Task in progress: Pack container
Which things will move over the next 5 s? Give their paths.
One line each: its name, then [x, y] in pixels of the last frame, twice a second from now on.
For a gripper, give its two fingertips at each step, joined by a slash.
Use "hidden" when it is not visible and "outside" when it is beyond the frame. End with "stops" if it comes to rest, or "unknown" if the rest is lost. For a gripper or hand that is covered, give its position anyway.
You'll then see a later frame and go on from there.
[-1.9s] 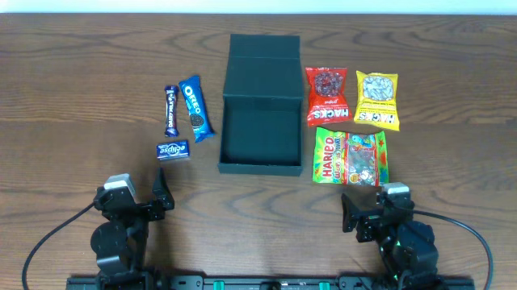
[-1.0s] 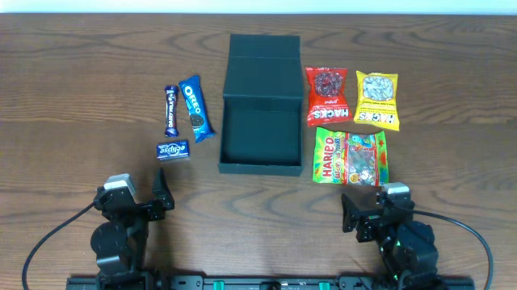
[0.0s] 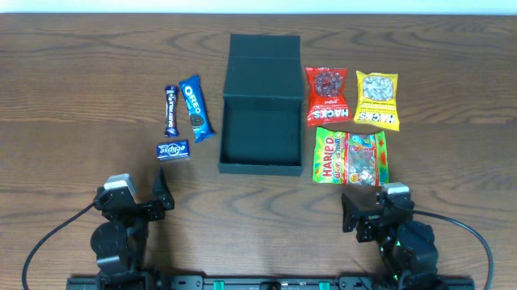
green Haribo candy bag: [351, 157] [351, 157] [351, 157] [351, 157] [351, 157] [351, 157] [351, 157] [351, 159] [339, 146] [340, 163] [340, 163]
right gripper: [343, 194]/[378, 193] [343, 194]/[378, 193] [339, 190]/[344, 189] [338, 175]/[359, 176] [318, 162]/[343, 162] [331, 147]/[360, 149] [336, 156]/[364, 158] [338, 157]/[355, 160] [334, 135]/[347, 139] [326, 129]/[347, 139] [316, 140]/[358, 166]

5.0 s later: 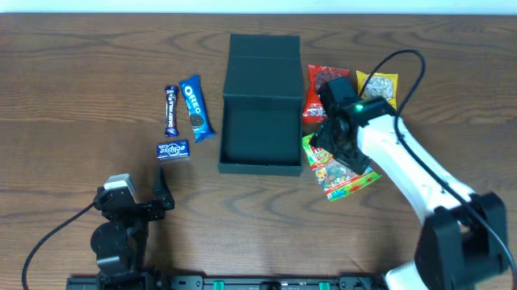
green Haribo candy bag: [340, 163] [340, 163] [340, 161] [341, 163] [333, 135] [279, 124] [247, 131] [255, 132] stops
right gripper: [316, 140]/[358, 166] [317, 139]/[354, 165] [323, 146]/[347, 164] [326, 150]/[342, 162] [328, 126]/[339, 135] [277, 120]/[286, 130] [247, 126]/[255, 138] [251, 125]/[258, 141] [238, 106]/[260, 137] [254, 129]/[263, 132] [257, 135]/[265, 137]

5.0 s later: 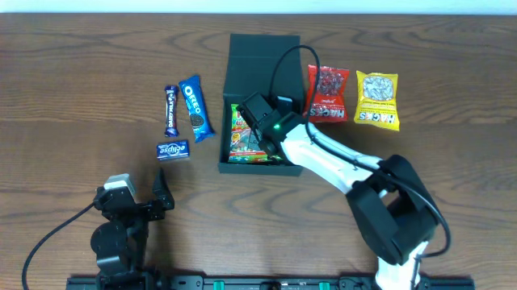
dark box with open lid: [262, 106] [262, 106] [262, 106] [262, 106] [262, 106] [261, 106] [260, 106] [261, 105] [266, 103] [271, 101] [267, 106]
right gripper: [257, 135]/[265, 137] [250, 140]/[260, 142] [254, 140]/[263, 141] [257, 133]/[265, 134] [264, 125]/[273, 126] [255, 130]/[264, 131] [268, 135]/[277, 136] [279, 139]/[288, 140] [281, 140]/[291, 142] [284, 142]/[294, 143] [292, 143]/[302, 143]

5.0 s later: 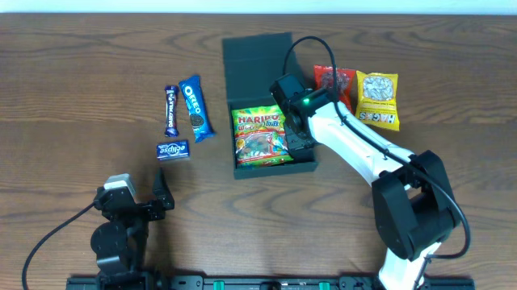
left gripper: [127, 174]/[161, 168] [127, 174]/[161, 168] [127, 174]/[161, 168] [127, 174]/[161, 168] [127, 174]/[161, 168] [129, 173]/[163, 166] [133, 170]/[166, 162] [125, 144]/[164, 136] [132, 117]/[171, 111] [163, 98]/[197, 93] [178, 108]/[208, 105]
right gripper: [292, 143]/[302, 143] [294, 145]/[305, 144] [296, 143]/[307, 143] [294, 120]/[306, 120] [303, 122]/[315, 122] [308, 132]/[320, 132] [304, 131]/[316, 129] [302, 128]/[314, 126] [302, 128]/[315, 126] [305, 132]/[317, 130] [305, 133]/[317, 131]

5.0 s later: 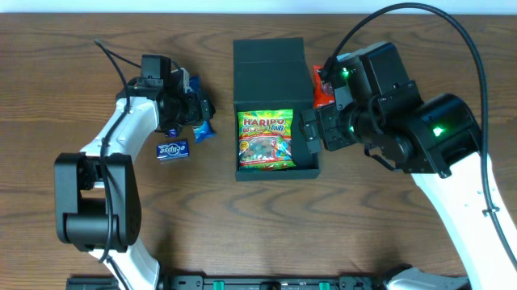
blue Oreo pack: [196, 109] [196, 109] [196, 109] [197, 109] [200, 102] [219, 98] [283, 122] [299, 127] [302, 136] stops
left gripper: [178, 108]/[208, 105] [184, 111]/[213, 110] [186, 112]/[210, 110] [190, 112]/[207, 110] [195, 105]/[209, 104] [213, 100]/[227, 101] [276, 125]/[290, 127] [292, 129]/[306, 131] [294, 137]/[308, 138] [291, 135]/[307, 136] [246, 116]/[265, 117]
right gripper: [305, 133]/[317, 131] [307, 135]/[319, 134] [308, 136]/[320, 135] [314, 136]/[326, 134] [351, 127]/[368, 127] [381, 117]/[403, 119] [384, 117]/[410, 121] [373, 131]/[403, 138] [365, 141]/[398, 146] stops

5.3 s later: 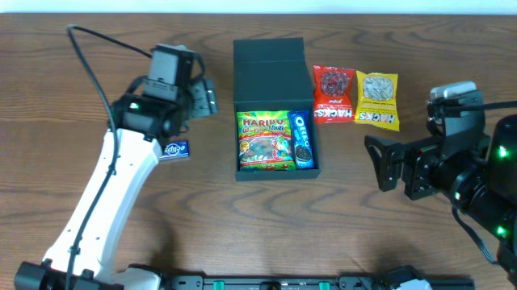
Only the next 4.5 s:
red Hacks candy bag: [334, 94] [334, 94] [334, 94] [334, 94] [334, 92] [321, 91] [298, 91] [276, 91] [266, 112] [264, 124]
left gripper: [192, 95]/[212, 93] [184, 96]/[204, 94] [176, 97]/[196, 95] [173, 97]/[194, 96] [173, 97]/[194, 96] [164, 103]/[185, 101] [149, 112]/[170, 108] [134, 121]/[156, 116] [131, 125]/[153, 120] [131, 126]/[153, 121]
right gripper: [366, 137]/[399, 145] [351, 109]/[384, 114] [336, 82]/[368, 83] [327, 80]/[358, 80] [327, 85]/[348, 85] [317, 83]/[331, 84] [297, 79]/[310, 82] [277, 75]/[289, 79] [262, 93]/[275, 98] [257, 103]/[271, 108]

